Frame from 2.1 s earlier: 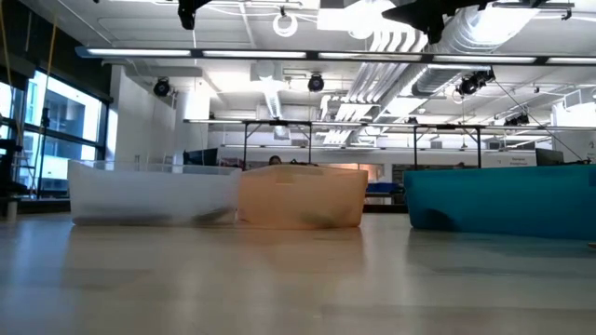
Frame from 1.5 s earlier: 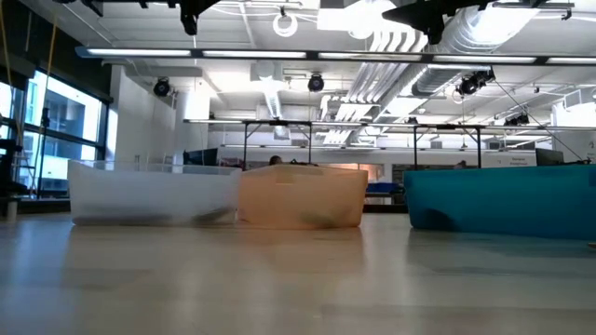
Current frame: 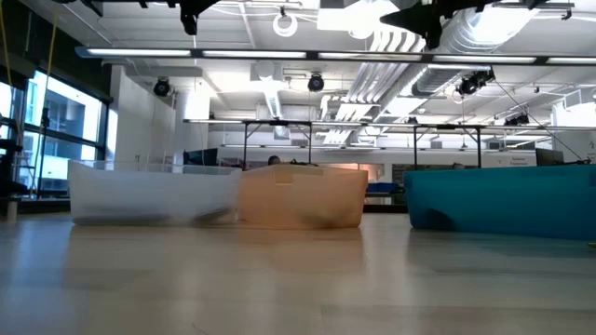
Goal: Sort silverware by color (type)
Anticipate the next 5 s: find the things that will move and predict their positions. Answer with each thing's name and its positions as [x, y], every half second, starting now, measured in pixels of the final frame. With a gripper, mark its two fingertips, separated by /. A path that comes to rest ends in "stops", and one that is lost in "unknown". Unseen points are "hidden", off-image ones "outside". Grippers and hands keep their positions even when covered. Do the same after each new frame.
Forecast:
robot's right gripper: outside/[379, 19] [374, 1]/[375, 26] outside/[377, 7] outside outside outside outside outside outside outside outside

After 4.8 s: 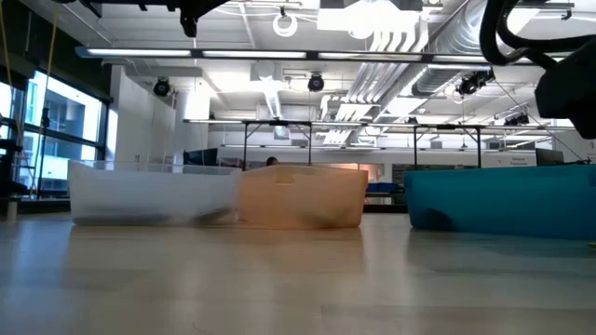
wooden spoon: [592, 245] hidden [587, 246] [586, 246] [550, 137] [515, 29] [450, 62] hidden hidden hidden hidden
robot's left gripper: outside outside [236, 2]/outside [236, 2]/outside [236, 2]/outside [236, 1]/outside outside outside outside outside outside
robot's right gripper: outside outside outside outside outside outside [553, 60]/[553, 60] [334, 68]/[334, 68] outside outside outside

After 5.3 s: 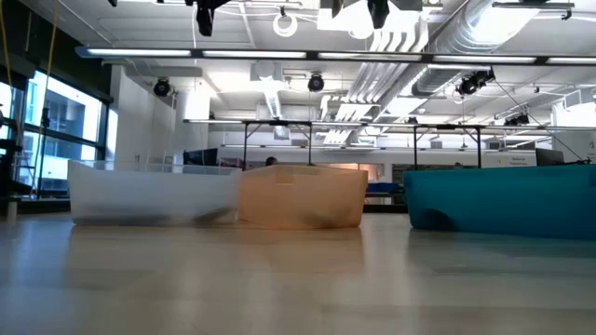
wooden spoon: hidden hidden [410, 66] [508, 128] [500, 152] hidden hidden hidden hidden hidden hidden
robot's right gripper: outside outside [398, 68]/[398, 68] [504, 135]/[504, 135] [516, 172]/[516, 172] [528, 179]/[528, 179] [531, 209]/[531, 209] [523, 218]/[520, 219] [525, 218]/[520, 219] [535, 217]/[520, 218] [523, 187]/[511, 190]

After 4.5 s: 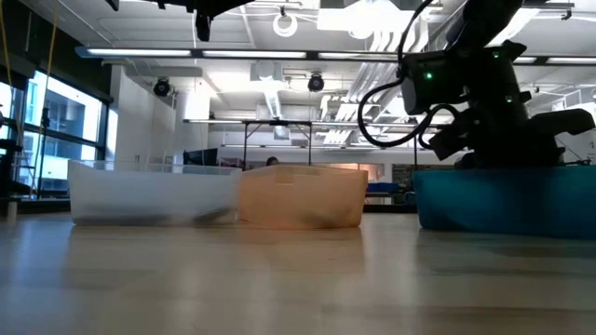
robot's right gripper: [535, 217]/[520, 218] [523, 187]/[511, 190] [421, 83]/[419, 92] outside outside outside outside outside outside outside outside

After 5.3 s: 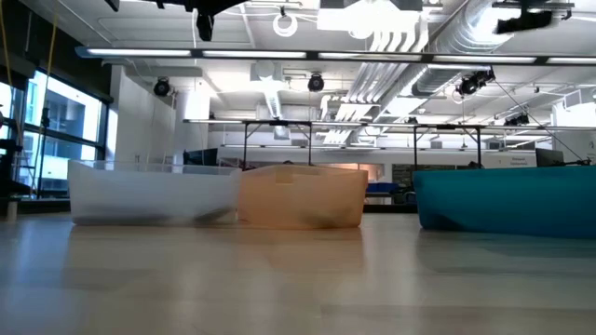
dark plastic spoon: hidden hidden hidden hidden hidden hidden hidden hidden hidden [343, 51] [327, 35]
robot's right gripper: outside outside outside outside outside outside outside outside outside [404, 48]/[404, 48] [309, 14]/[309, 14]

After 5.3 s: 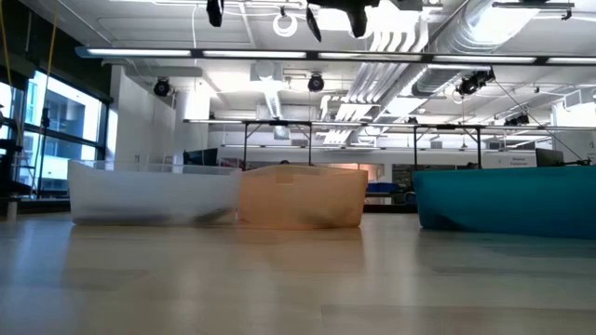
dark plastic spoon: [312, 20] [313, 22] [303, 76] hidden hidden hidden hidden hidden hidden hidden hidden
robot's right gripper: outside [309, 3]/[309, 3] [292, 40]/[292, 40] [294, 159]/[294, 159] [302, 181]/[302, 181] [308, 204]/[308, 204] [301, 202]/[304, 203] [294, 175]/[302, 184] [349, 120]/[352, 132] [357, 15]/[354, 37] outside

